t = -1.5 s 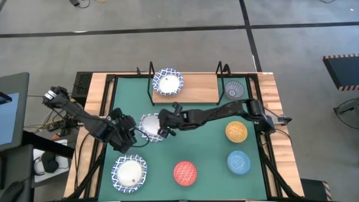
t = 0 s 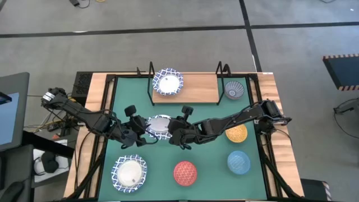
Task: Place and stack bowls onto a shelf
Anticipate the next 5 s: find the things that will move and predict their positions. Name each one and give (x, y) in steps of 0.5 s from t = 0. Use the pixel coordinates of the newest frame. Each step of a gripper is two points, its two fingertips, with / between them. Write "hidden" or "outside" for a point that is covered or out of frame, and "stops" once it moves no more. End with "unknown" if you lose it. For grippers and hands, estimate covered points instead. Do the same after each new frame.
blue and white patterned plate: (160, 127) (165, 107) (171, 86) (171, 80) (171, 77) (170, 79) (169, 81) stops
robot's left gripper: (150, 120)/(151, 123) (152, 112)/(152, 112) (156, 80)/(156, 80) (159, 71)/(159, 71) (162, 70)/(162, 70) (159, 70)/(161, 72) (152, 67)/(157, 71) (157, 75)/(160, 80) (154, 114)/(155, 119) (135, 152)/(134, 158) (133, 154)/(132, 160)
robot's right gripper: (170, 119)/(170, 118) (177, 117)/(178, 114) (190, 115)/(196, 108) (194, 111)/(200, 105) (202, 106)/(209, 101) (207, 105)/(214, 100) (207, 105)/(213, 101) (203, 107)/(209, 102) (181, 127)/(185, 121) (160, 146)/(163, 139) (147, 161)/(148, 153)

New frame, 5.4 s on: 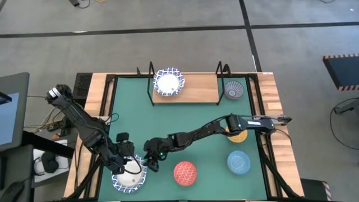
blue and white patterned plate: (129, 173) (131, 176) (132, 171) (142, 148) (145, 144) (154, 121) (162, 97) (170, 74) (169, 77) (169, 80) (168, 82)
robot's left gripper: (132, 155)/(132, 160) (134, 153)/(133, 159) (135, 151)/(134, 157) (135, 132)/(137, 138) (138, 132)/(139, 137) (142, 124)/(142, 124) (152, 92)/(152, 92) (158, 68)/(158, 68) (160, 71)/(161, 71) (154, 73)/(158, 76) (150, 77)/(154, 81)
robot's right gripper: (144, 167)/(145, 160) (145, 166)/(145, 162) (146, 160)/(146, 160) (156, 138)/(156, 138) (159, 136)/(159, 136) (168, 130)/(170, 123) (186, 118)/(191, 111) (199, 109)/(203, 104) (203, 107)/(207, 102) (203, 108)/(208, 103) (210, 108)/(215, 103)

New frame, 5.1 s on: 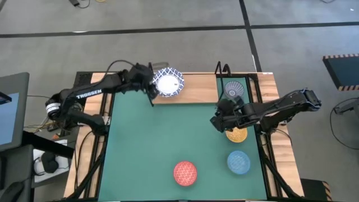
robot's left gripper: (152, 79)/(156, 84) (156, 91)/(160, 97) (152, 98)/(156, 104) (154, 100)/(158, 106) (149, 99)/(153, 105) (146, 99)/(150, 105) (145, 98)/(149, 104) stops
robot's right gripper: (216, 107)/(221, 103) (223, 107)/(228, 103) (241, 99)/(247, 96) (247, 84)/(251, 83) (245, 88)/(248, 88) (241, 93)/(244, 93) (240, 94)/(244, 94) (243, 90)/(247, 92) (242, 96)/(245, 98) (241, 94)/(243, 96) (243, 97)/(246, 99)

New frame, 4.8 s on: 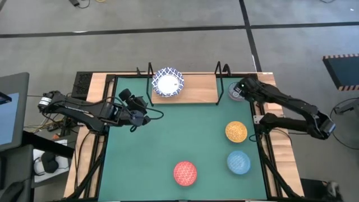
grey striped bowl: (238, 91) (237, 91) (236, 92) (233, 89) (232, 82) (233, 79) (233, 83) (230, 86) (219, 89) (208, 94) (202, 92)
robot's left gripper: (144, 97)/(148, 102) (144, 97)/(148, 102) (144, 97)/(148, 102) (144, 97)/(148, 102) (149, 96)/(153, 102) (167, 101)/(170, 107) (177, 95)/(180, 101) (187, 89)/(189, 96) (205, 90)/(208, 97) (200, 84)/(203, 90) (199, 83)/(199, 83)
robot's right gripper: (243, 94)/(245, 96) (243, 97)/(246, 99) (243, 97)/(244, 98) (241, 94)/(241, 94) (239, 81)/(239, 81) (244, 78)/(244, 78) (244, 82)/(245, 82) (243, 83)/(243, 83) (227, 86)/(228, 86) (215, 90)/(216, 90) (211, 91)/(215, 88)

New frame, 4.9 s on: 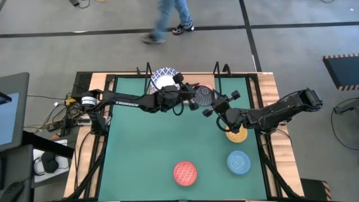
grey striped bowl: (203, 95) (198, 76) (198, 75) (199, 79) (200, 83) (200, 87) (199, 84) stops
robot's left gripper: (199, 84)/(200, 84) (194, 66)/(194, 66) (198, 65)/(198, 65) (200, 69)/(200, 70) (199, 74)/(199, 74) (199, 77)/(200, 79) (197, 75)/(199, 78) (195, 76)/(196, 80) (195, 75)/(196, 79) (184, 97)/(184, 101) (179, 112)/(180, 115)
robot's right gripper: (211, 90)/(214, 89) (219, 87)/(229, 83) (219, 87)/(230, 83) (219, 88)/(229, 84) (219, 88)/(229, 84) (219, 88)/(229, 84) (219, 88)/(229, 84) (217, 95)/(227, 89) (204, 117)/(209, 108) (227, 123)/(234, 117) (236, 123)/(243, 117)

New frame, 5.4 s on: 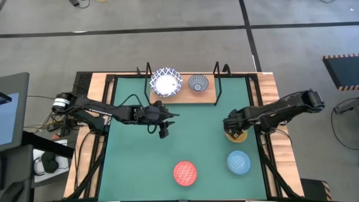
yellow patterned bowl: (236, 132) (227, 129) (213, 125) (202, 125) (198, 123) (195, 121) (191, 125) (193, 108) (196, 91) (198, 79) (198, 80)
robot's left gripper: (174, 117)/(175, 122) (175, 117)/(176, 122) (188, 117)/(189, 122) (195, 114)/(197, 119) (193, 114)/(194, 119) (191, 111)/(191, 111) (190, 113)/(190, 113) (196, 80)/(196, 80) (196, 65)/(196, 65) (195, 69)/(195, 69) (194, 71)/(195, 71)
robot's right gripper: (239, 128)/(244, 123) (238, 126)/(239, 124) (218, 117)/(219, 116) (207, 117)/(208, 116) (203, 115)/(203, 114) (201, 112)/(203, 111) (198, 114)/(199, 113) (208, 103)/(209, 103) (211, 105)/(212, 104) (210, 101)/(211, 101) (210, 101)/(211, 101)

